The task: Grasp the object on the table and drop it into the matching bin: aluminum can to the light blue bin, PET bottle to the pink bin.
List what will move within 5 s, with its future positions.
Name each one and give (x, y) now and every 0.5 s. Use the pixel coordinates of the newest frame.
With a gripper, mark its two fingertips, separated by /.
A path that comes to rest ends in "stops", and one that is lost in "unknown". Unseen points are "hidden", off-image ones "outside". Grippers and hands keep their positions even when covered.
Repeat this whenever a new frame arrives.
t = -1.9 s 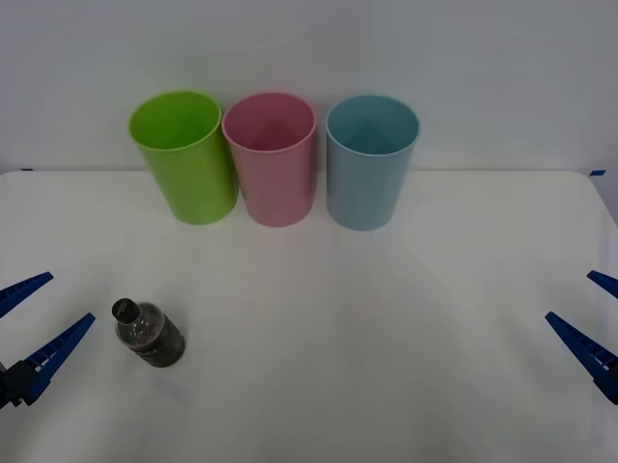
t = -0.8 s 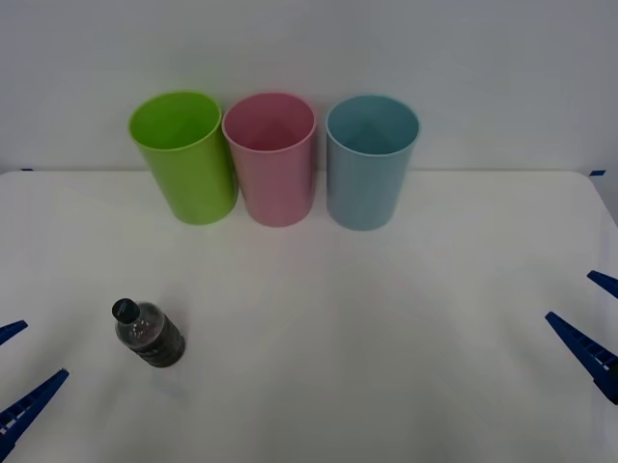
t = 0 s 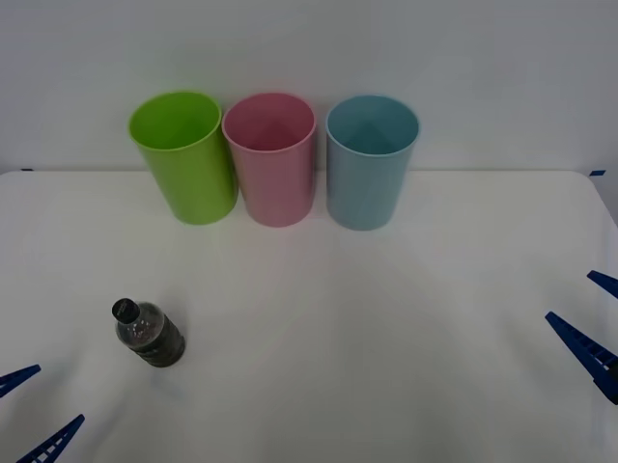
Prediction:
PET bottle with dark cap: (151, 335) (151, 335) (151, 335) (151, 335) (151, 335) (151, 335) (154, 338) (147, 336) (129, 305) (113, 257) (111, 183)
robot's left gripper: (79, 418)/(39, 372) (108, 400)/(70, 359) (137, 382)/(101, 343) (164, 367)/(129, 329) (186, 352)/(149, 315) (189, 349)/(152, 312) (178, 338)/(160, 321) (168, 332)/(160, 324) (158, 306)/(150, 298) (144, 255)/(135, 248) (136, 176)/(126, 171)

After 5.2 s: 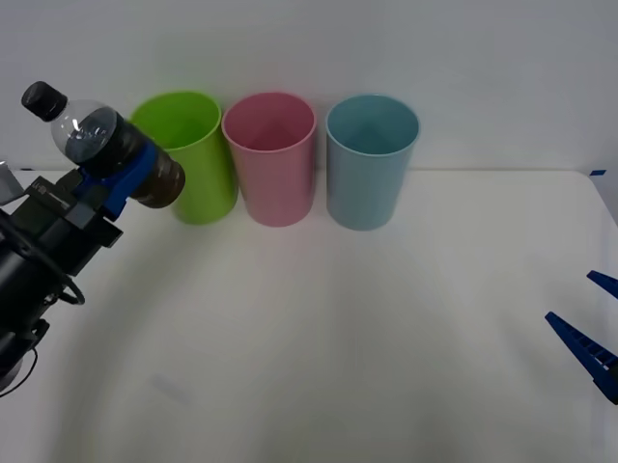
PET bottle with dark cap: (112, 150) (158, 88) (195, 51) (224, 35) (238, 31) (249, 76) (265, 158) hidden hidden hidden hidden
robot's left gripper: (145, 143)/(134, 139) (185, 78)/(173, 76) (218, 46)/(206, 44) (248, 31)/(237, 29) (257, 28)/(246, 26) (274, 34)/(237, 26) (281, 39)/(232, 29) (263, 57)/(216, 48) (204, 102)/(160, 88) (128, 174)/(89, 151) (91, 252)/(53, 221)

